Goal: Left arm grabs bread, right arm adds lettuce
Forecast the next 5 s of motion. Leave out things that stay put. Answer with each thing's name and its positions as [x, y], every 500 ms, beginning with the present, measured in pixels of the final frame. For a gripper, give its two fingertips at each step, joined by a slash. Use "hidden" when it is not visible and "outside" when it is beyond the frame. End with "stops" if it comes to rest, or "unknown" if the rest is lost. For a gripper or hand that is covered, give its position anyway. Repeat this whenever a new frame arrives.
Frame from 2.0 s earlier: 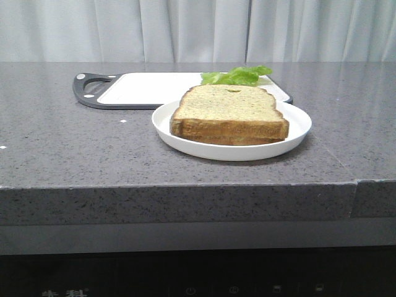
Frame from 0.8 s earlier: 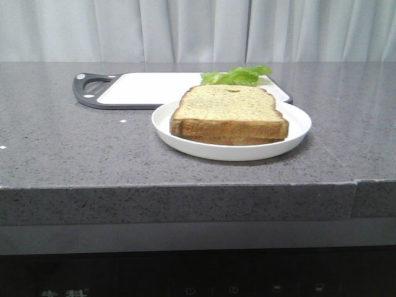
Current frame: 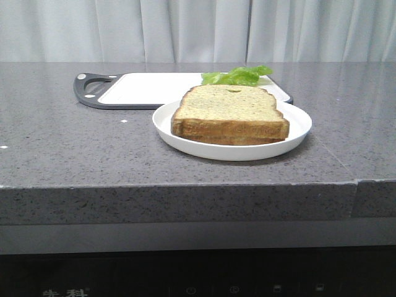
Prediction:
thick slice of bread: [230, 111] [230, 111] [230, 111] [230, 111] [230, 111] [231, 111] [228, 100] [216, 72] [176, 46] [64, 22] [18, 15]
left gripper: outside outside outside outside [168, 74]/[219, 71] [181, 106]/[223, 102] [185, 92]/[210, 88] [183, 56]/[198, 51] [181, 30]/[189, 24] outside outside

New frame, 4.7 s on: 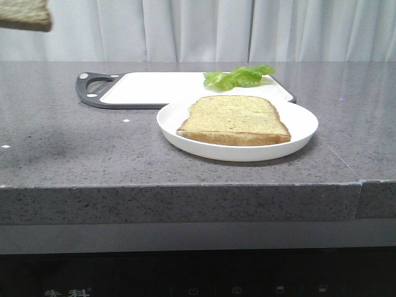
thick slice of bread: [21, 14] [17, 15] [12, 17] [9, 18] [9, 18] [10, 17] [10, 17] [11, 20] [35, 28] [157, 26] [237, 56]
green lettuce leaf: [237, 78] [236, 78] [235, 78] [237, 66] [245, 31] [234, 75] [229, 101] [232, 102] [232, 102] [232, 102] [230, 105]
left gripper: outside outside outside outside outside outside outside outside outside [170, 16]/[177, 2] [190, 51]/[197, 38]
right gripper: outside outside outside [252, 67]/[257, 69] [265, 33]/[272, 36] [259, 78]/[268, 82] [248, 97]/[257, 101] [243, 91]/[252, 95] outside outside outside

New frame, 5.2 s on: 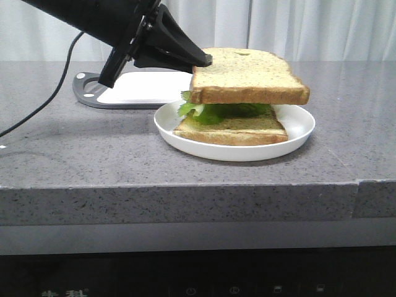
thick slice of bread: [247, 77] [247, 88] stops
left gripper: [203, 72]/[210, 60] [184, 61]/[212, 34] outside outside outside outside outside outside outside outside outside

